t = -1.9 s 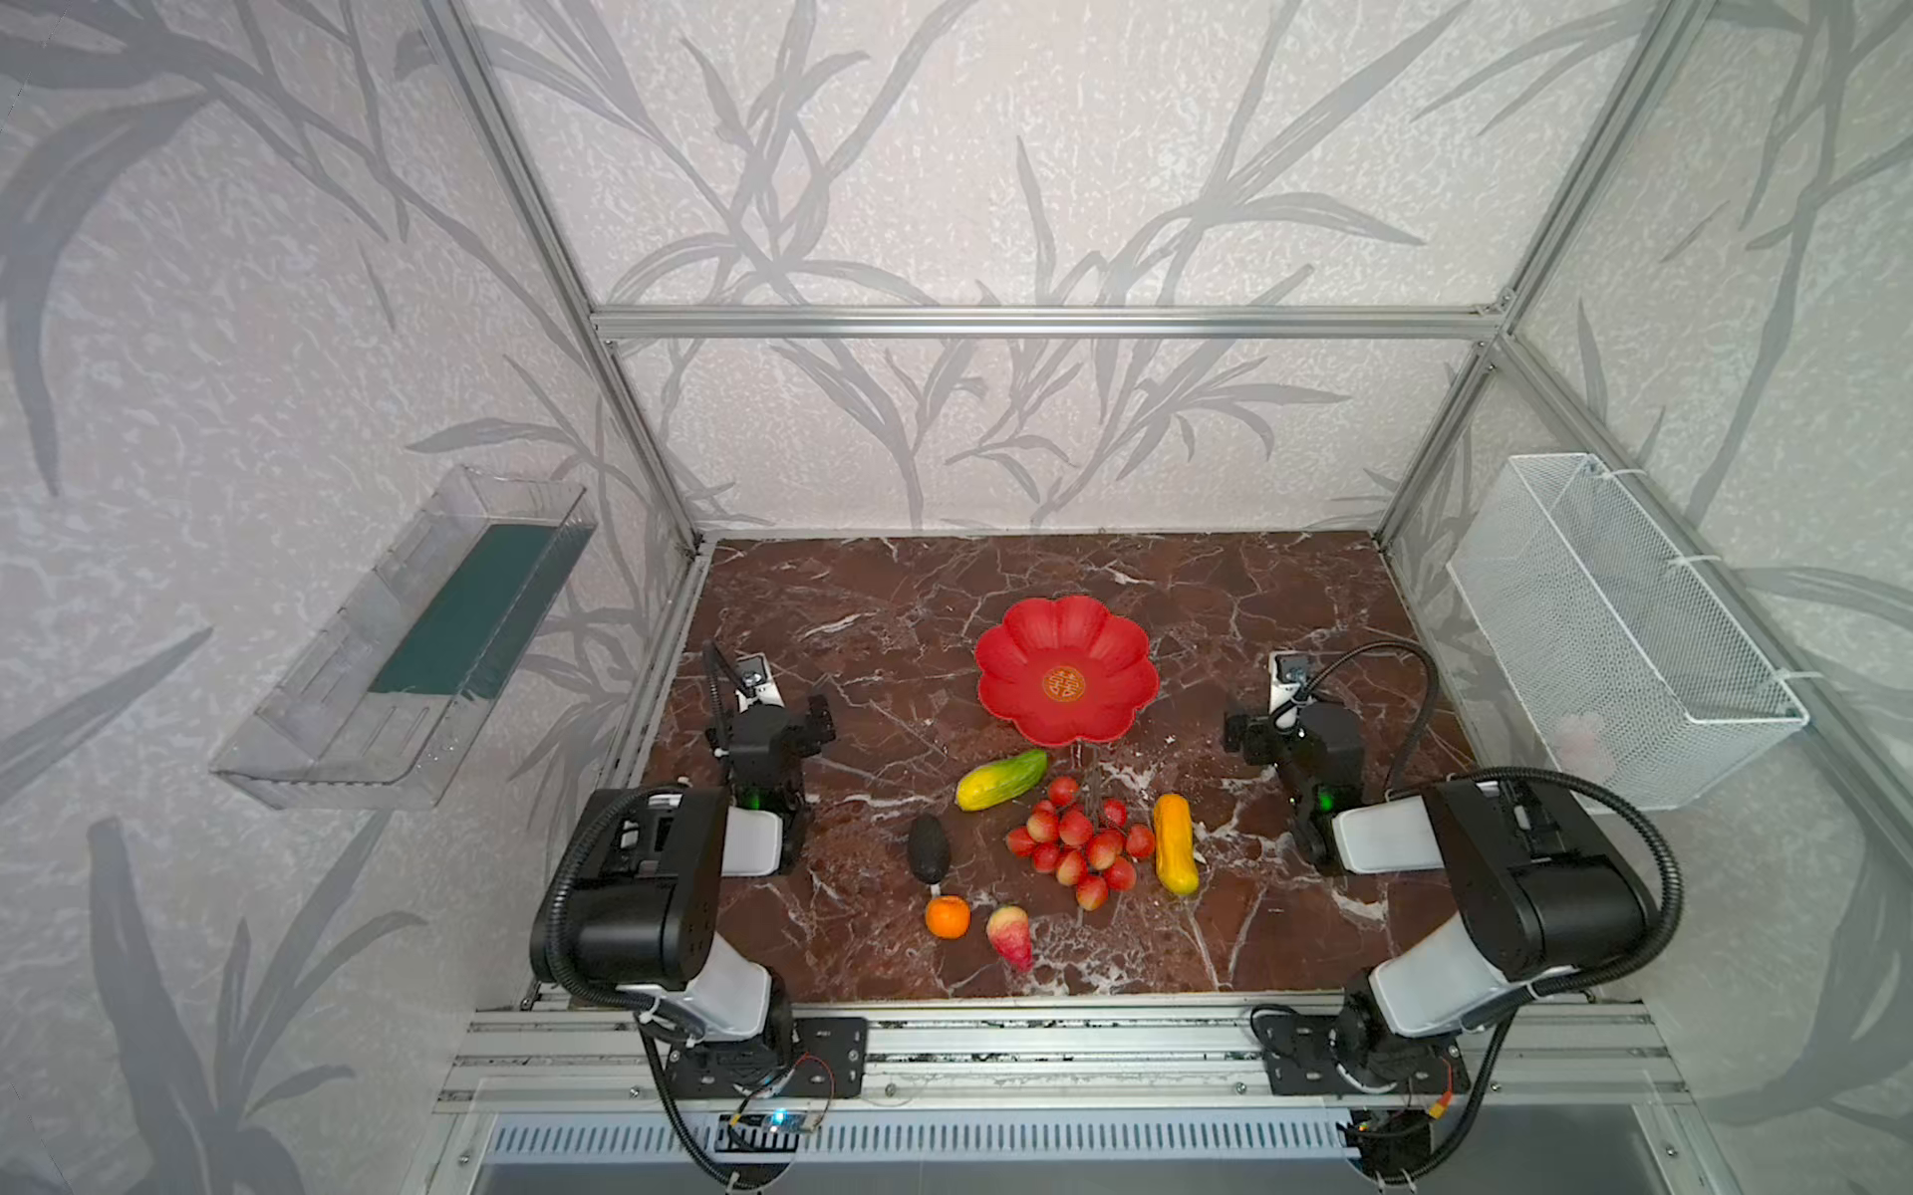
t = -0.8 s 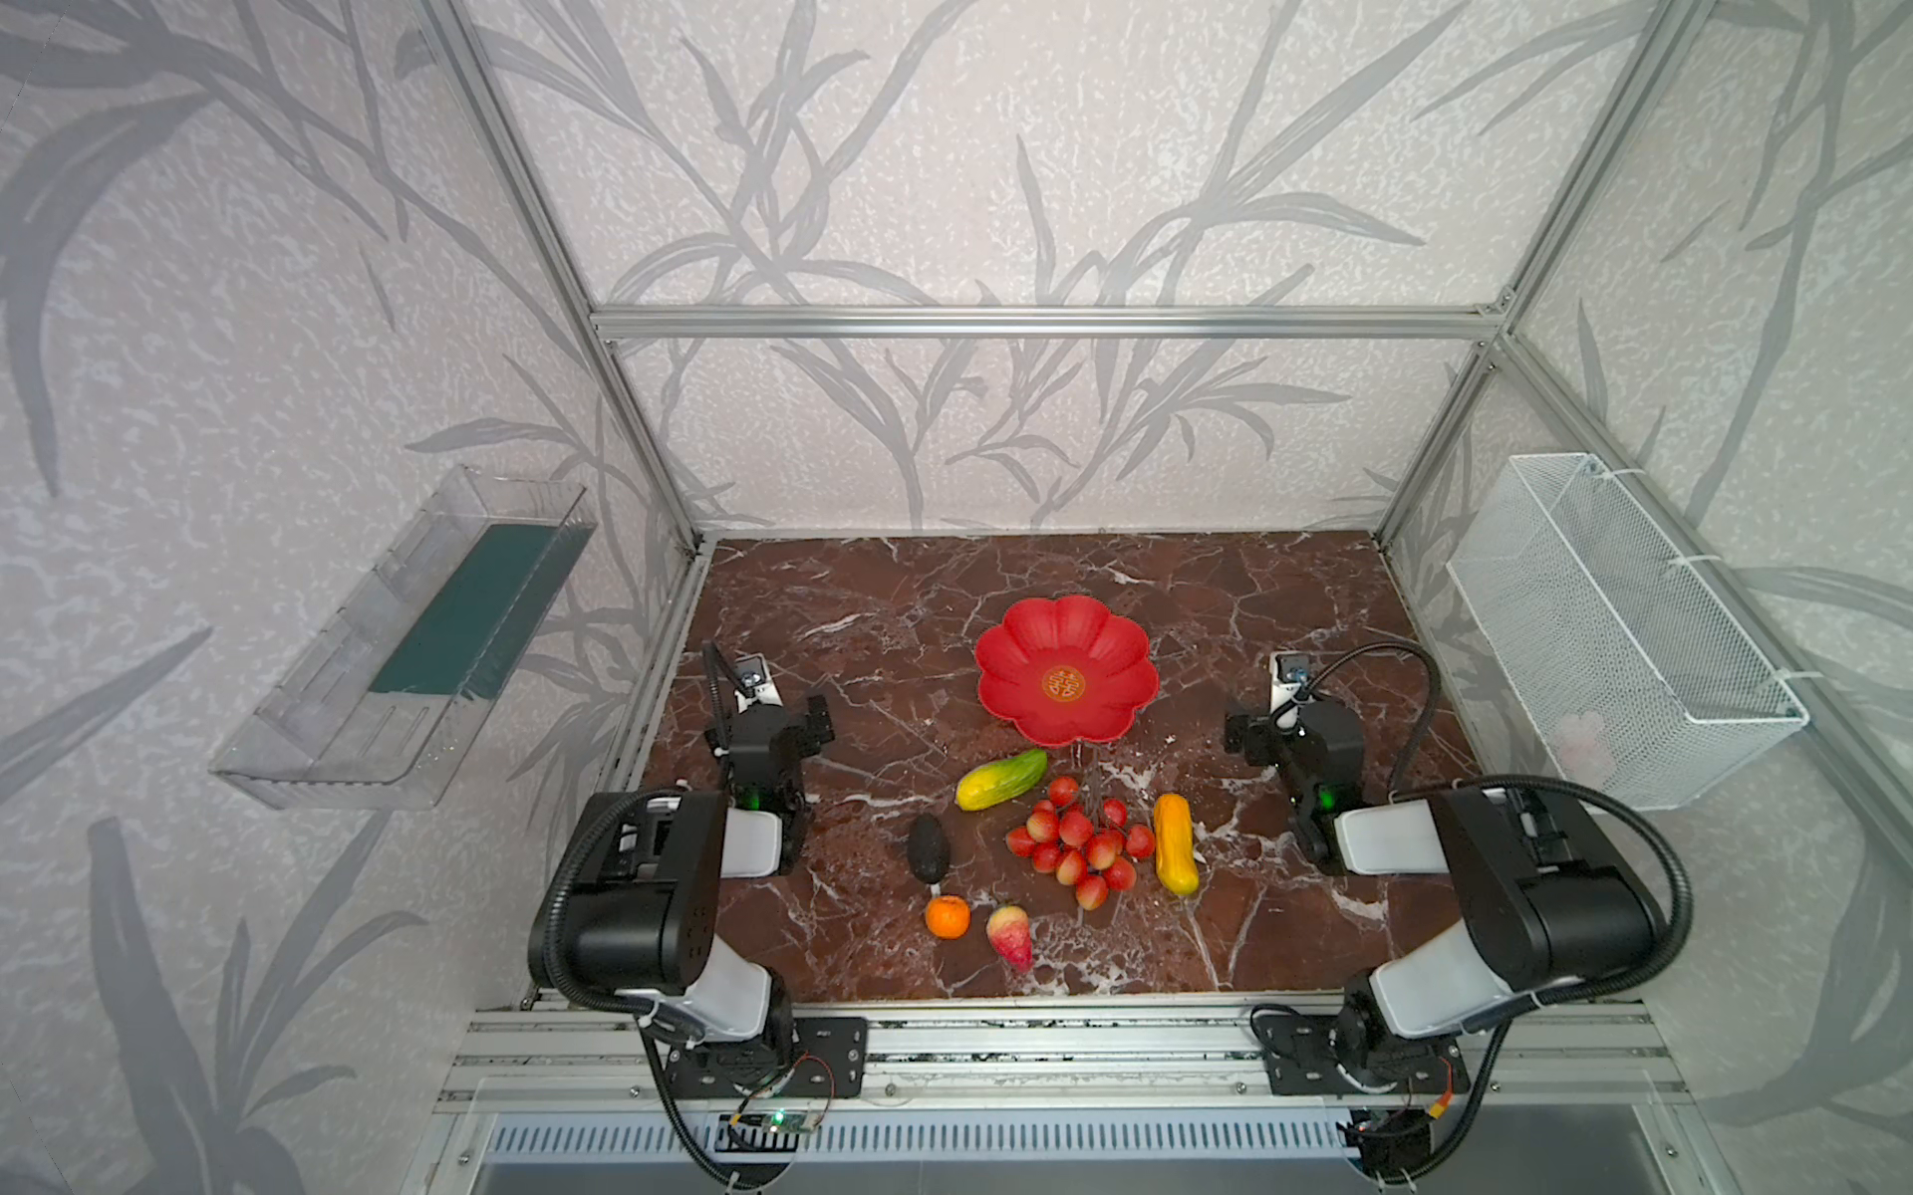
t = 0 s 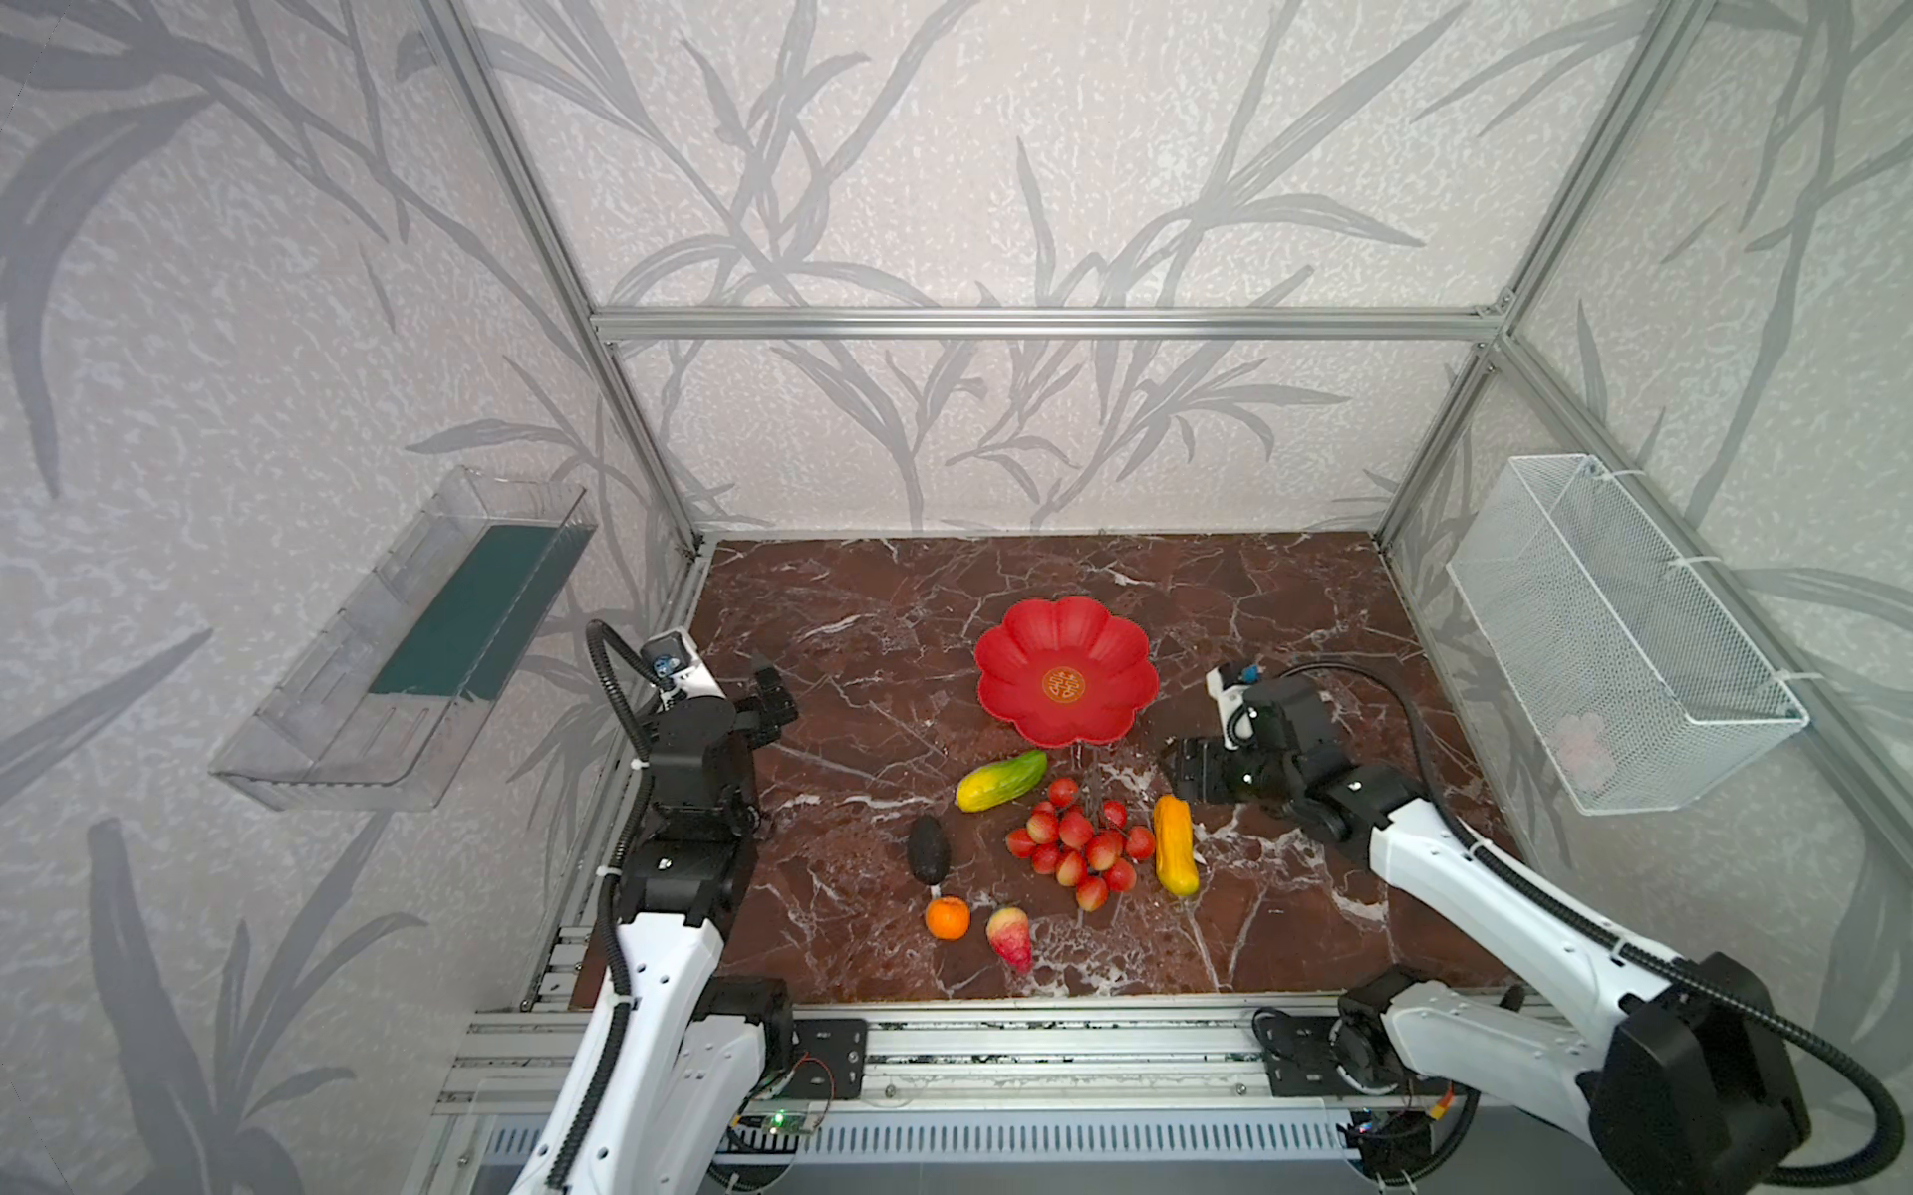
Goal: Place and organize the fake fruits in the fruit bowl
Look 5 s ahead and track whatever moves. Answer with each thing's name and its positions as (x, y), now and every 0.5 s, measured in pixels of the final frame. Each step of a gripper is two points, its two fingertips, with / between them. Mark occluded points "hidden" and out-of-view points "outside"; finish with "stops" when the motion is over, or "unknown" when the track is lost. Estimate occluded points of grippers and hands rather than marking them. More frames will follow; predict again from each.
yellow-orange long fruit: (1175, 845) (1175, 845) (1160, 749) (1090, 669) (1068, 677) stops
dark avocado: (927, 848) (927, 848) (927, 848) (927, 848) (927, 848) (927, 848) (927, 848) (928, 844) (936, 822) (993, 724) (1032, 683)
robot's left gripper: (674, 680)/(759, 647) (673, 689)/(759, 657) (671, 691)/(756, 658) (673, 691)/(758, 658) (676, 690)/(761, 658) (753, 701)/(828, 684) (871, 810)/(935, 804) (889, 849)/(953, 842) (920, 842)/(951, 837) (992, 698)/(1021, 700) (1019, 687)/(1057, 693)
robot's right gripper: (1162, 756)/(1214, 755) (1155, 823)/(1194, 824) (1162, 775)/(1189, 773) (1065, 652)/(1089, 644) (1043, 675)/(1066, 667) (1048, 662)/(1105, 648) (1116, 729)/(1183, 723) (1121, 730)/(1188, 724) (1129, 738)/(1196, 731) (1144, 745)/(1212, 739) (1166, 765)/(1237, 758)

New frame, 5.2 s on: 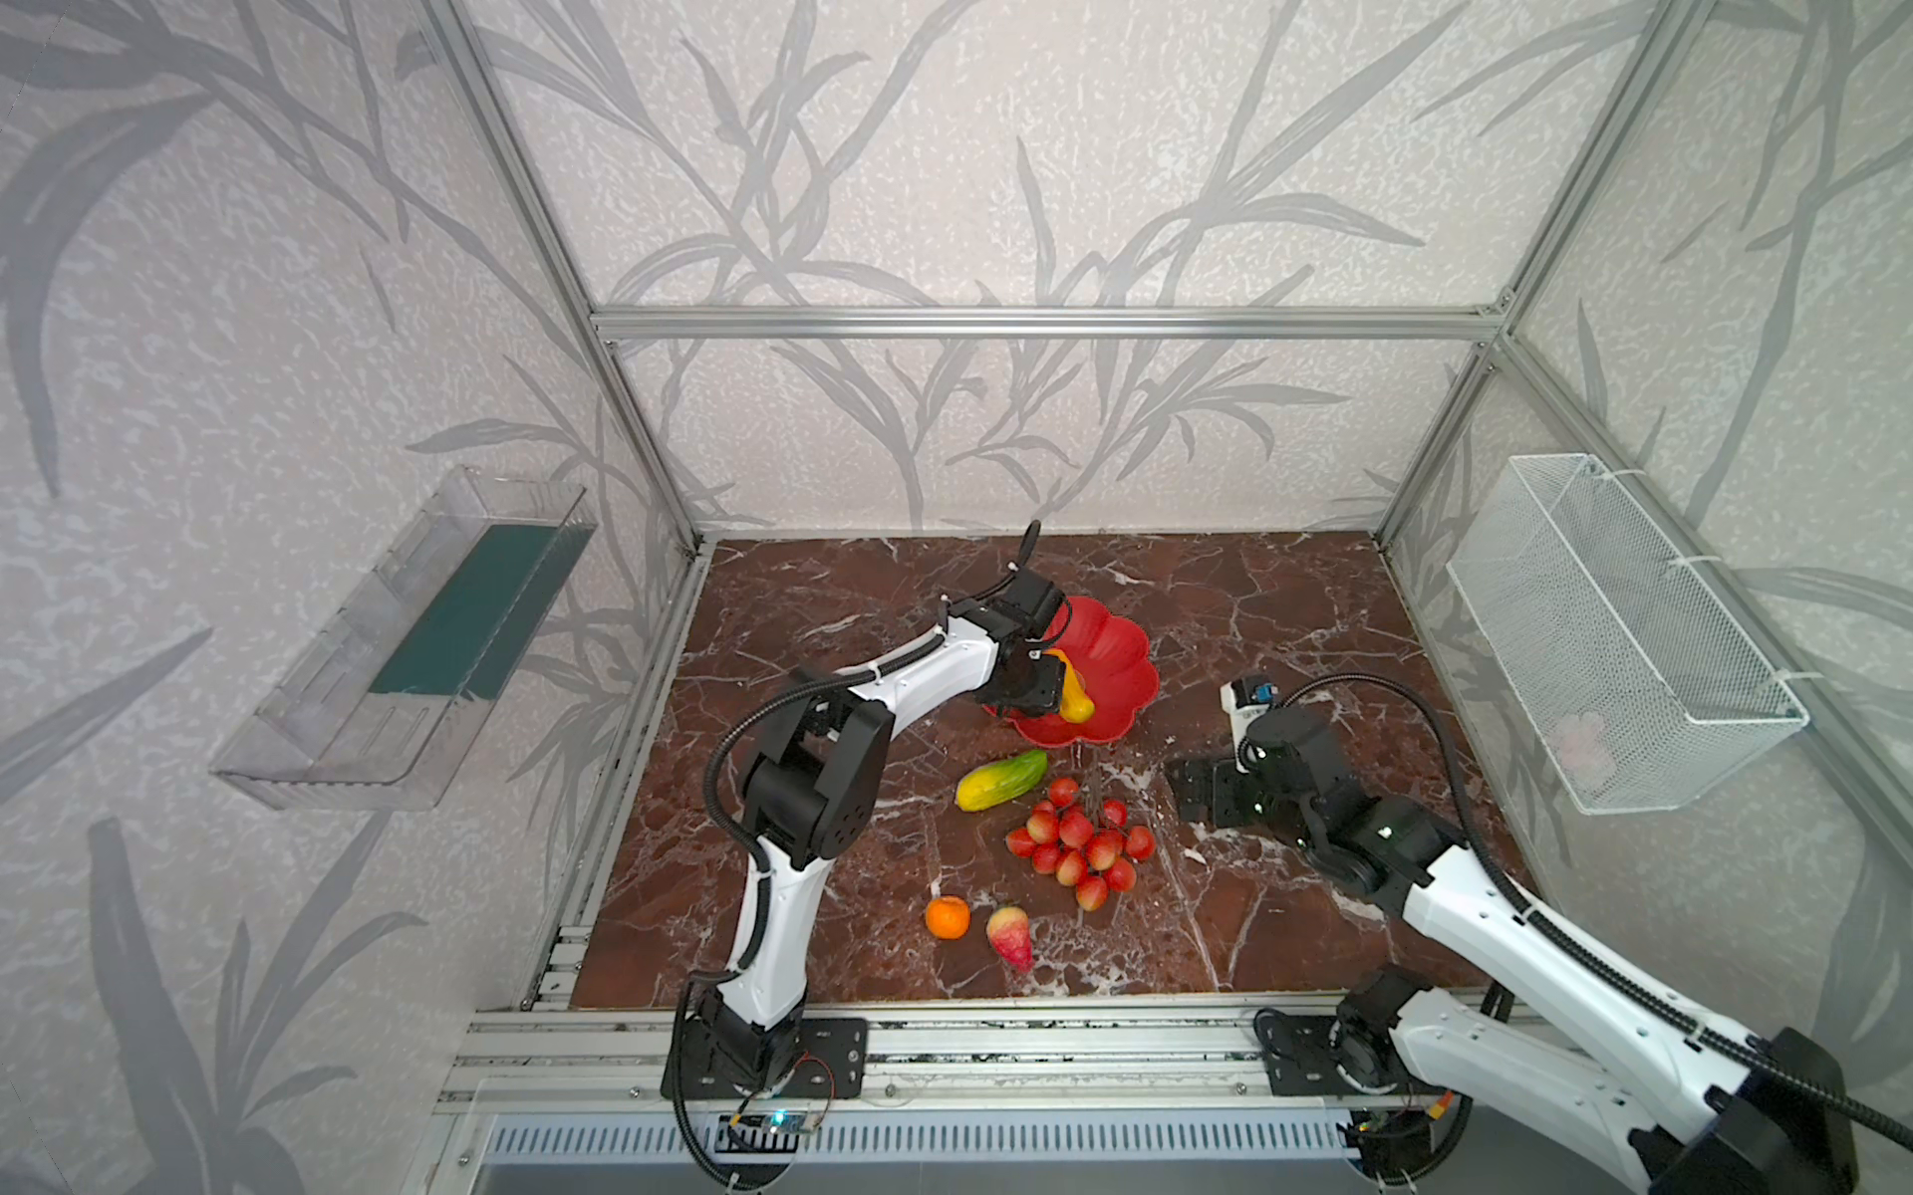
red-yellow peach: (1010, 935) (1010, 935) (1010, 935) (1014, 913) (1033, 802) (1097, 666) (1091, 651) (1091, 654) (1093, 654) (1097, 654) hidden
robot's left gripper: (1016, 685)/(1060, 692) (941, 602)/(1010, 607) (757, 742)/(838, 719) (746, 769)/(825, 739) (763, 797)/(835, 768) (834, 840)/(890, 814) (871, 872)/(919, 852) (895, 900)/(943, 885) (926, 914)/(965, 907) (960, 835)/(991, 835) (1072, 700)/(1099, 706)
robot's right gripper: (1168, 769)/(1239, 761) (1113, 814)/(1173, 788) (1016, 951)/(1067, 908) (993, 959)/(1033, 928) (1009, 830)/(1035, 815) (1079, 674)/(1104, 668) (1068, 657)/(1101, 649) (1083, 644)/(1143, 632) (1131, 703)/(1195, 696) (1146, 718)/(1211, 713) (1188, 748)/(1257, 742)

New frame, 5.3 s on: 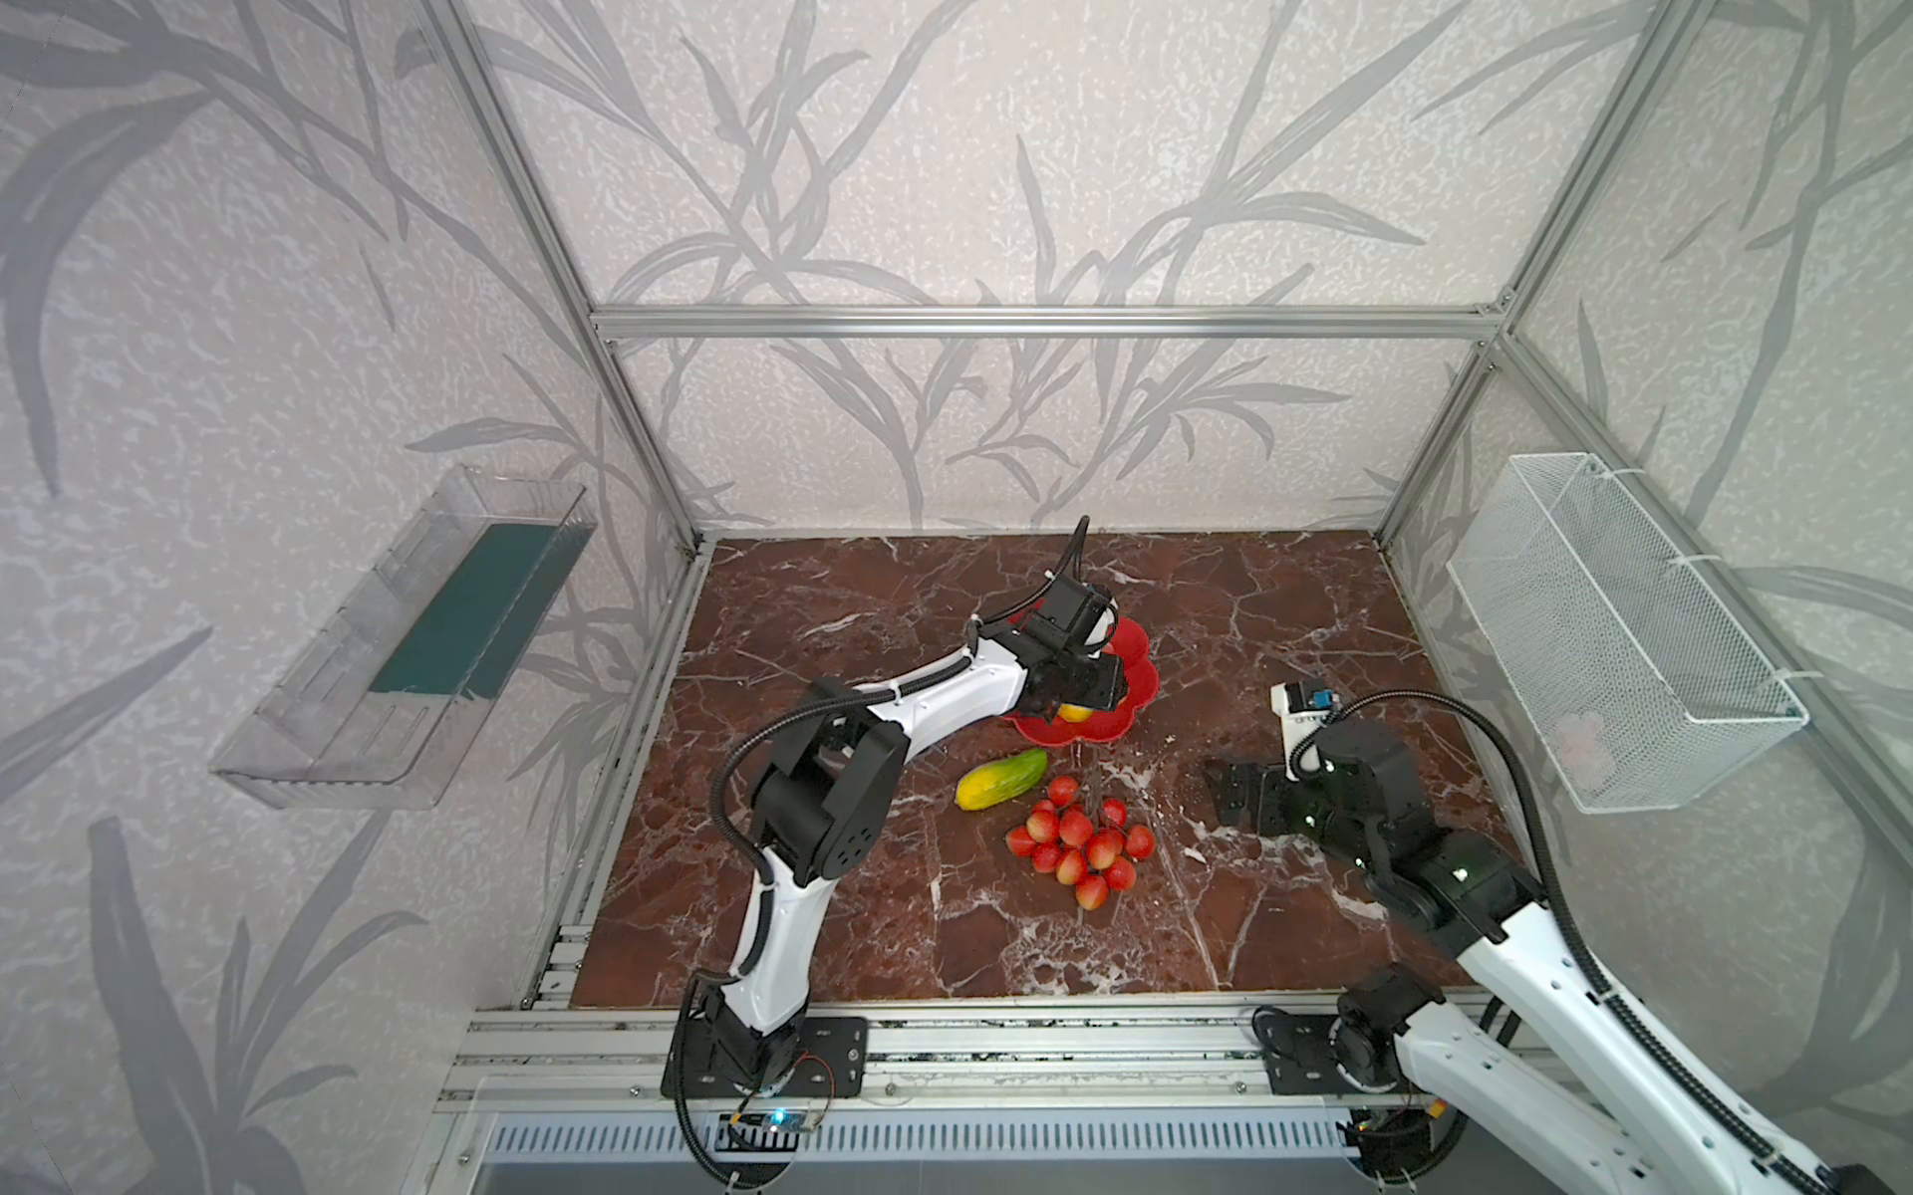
green-yellow mango: (1001, 780) (1001, 780) (1001, 780) (1001, 780) (1001, 778) (997, 758) (993, 738) (1019, 646) stops
robot's left gripper: (1107, 683)/(1133, 688) (1095, 669)/(1139, 680) (954, 710)/(1013, 728) (949, 761)/(1007, 778) (971, 755)/(1024, 775) (982, 780)/(1006, 789) (974, 754)/(999, 761) (1018, 630)/(1041, 639) (1010, 639)/(1030, 649) (1004, 602)/(1047, 620) (893, 663)/(963, 669)
robot's right gripper: (1204, 766)/(1275, 760) (1205, 768)/(1276, 762) (1186, 760)/(1256, 754) (1183, 755)/(1251, 750) (1188, 757)/(1257, 751) (1190, 759)/(1260, 754) (1184, 764)/(1252, 759) (1193, 765)/(1261, 760) (1190, 771)/(1258, 768) (1181, 777)/(1248, 773) (1140, 779)/(1199, 777)

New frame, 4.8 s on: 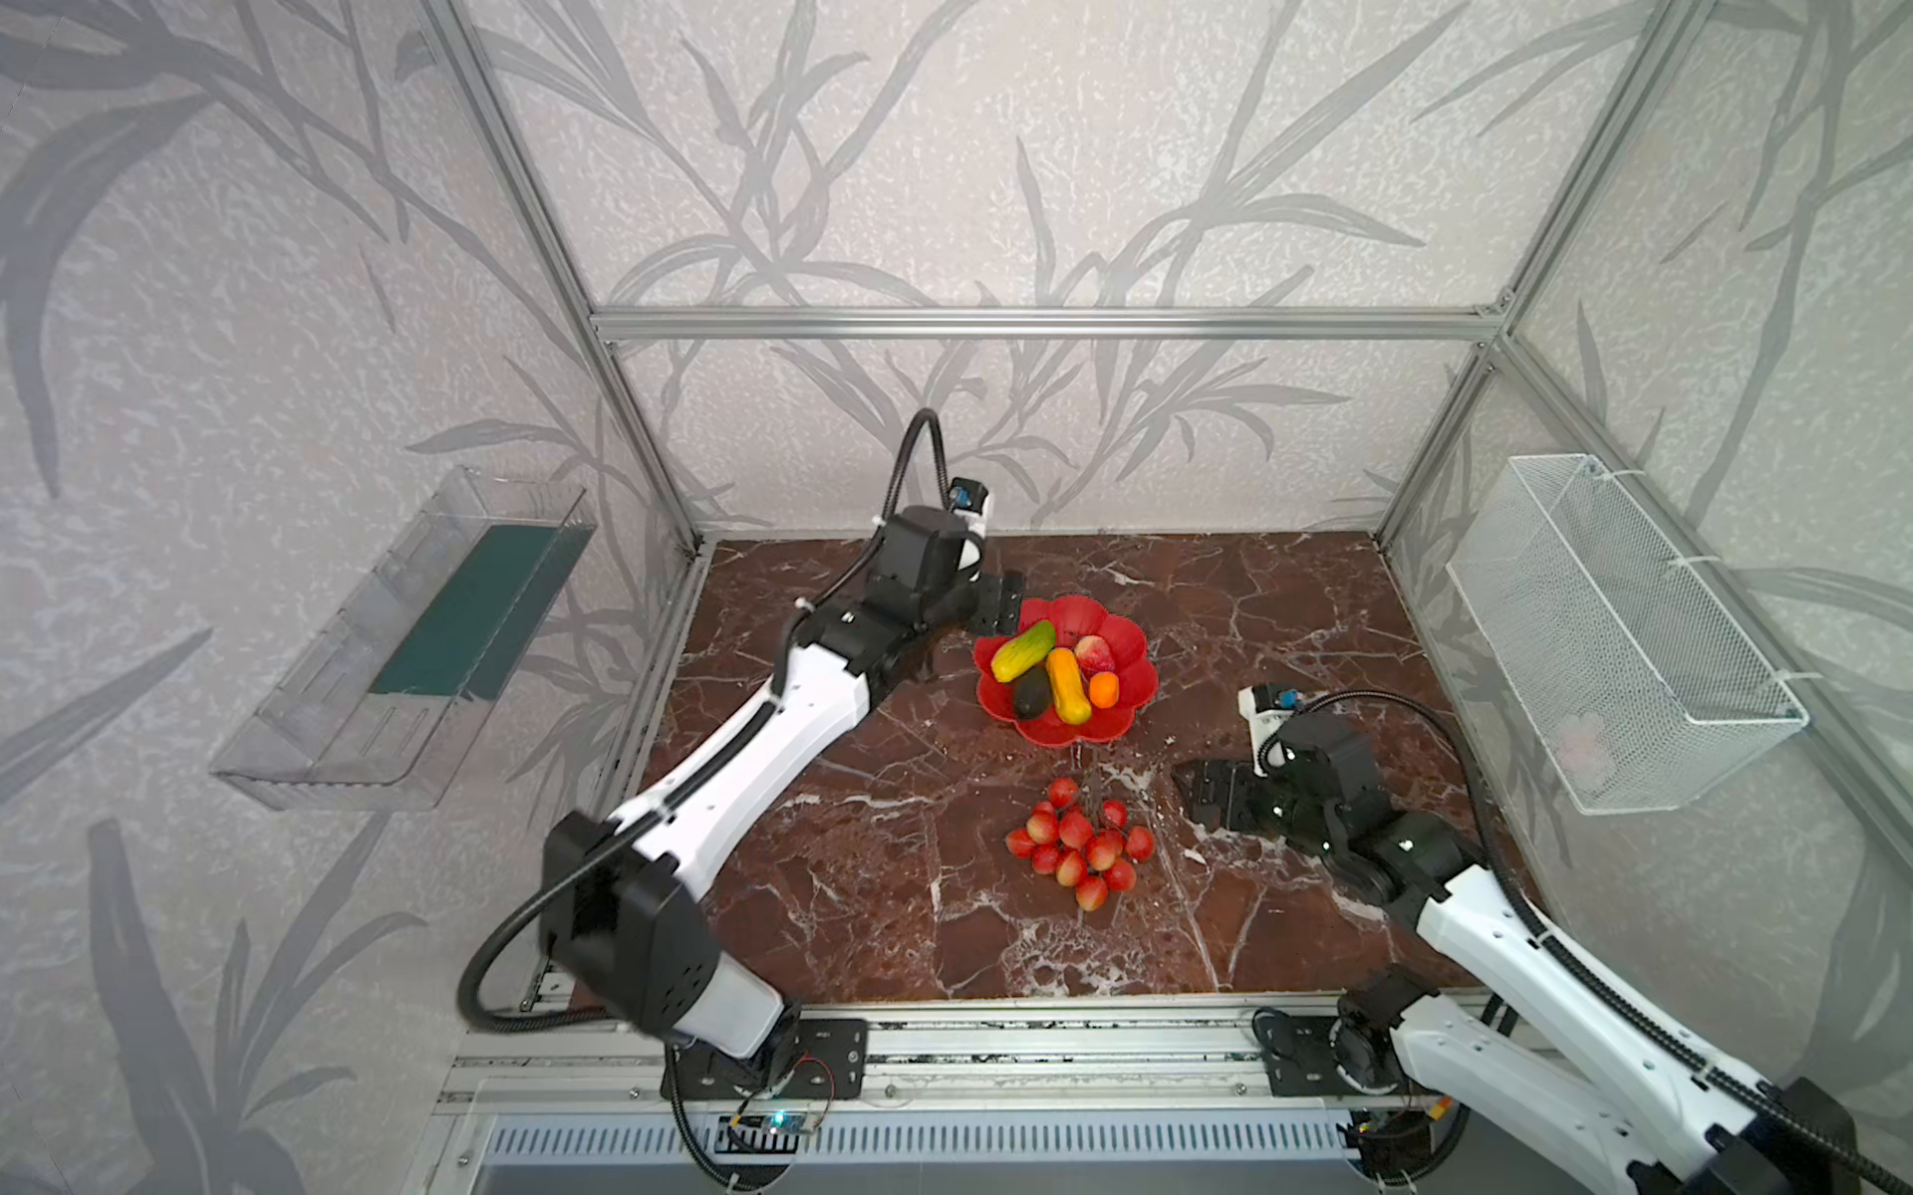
bunch of red berries: (1079, 842) (1079, 842) (1079, 842) (1097, 835) (1139, 808) (1145, 755) (1091, 706) (1076, 680) stops
robot's left gripper: (966, 561)/(1030, 578) (846, 739)/(915, 735) (837, 745)/(906, 737) (827, 743)/(897, 733) (832, 739)/(902, 729) (831, 735)/(902, 727) (804, 745)/(877, 736) (782, 746)/(861, 735) (778, 737)/(861, 726) (748, 726)/(824, 714) (737, 713)/(808, 697)
robot's right gripper: (1172, 772)/(1234, 771) (1104, 792)/(1155, 788) (1084, 779)/(1118, 780) (1082, 770)/(1085, 770) (1156, 753)/(1160, 752) (1133, 691)/(1138, 689) (1059, 637)/(1063, 635) (1050, 613)/(1053, 612) (1072, 622)/(1132, 607) (1231, 726)/(1305, 714) (1211, 715)/(1276, 700)

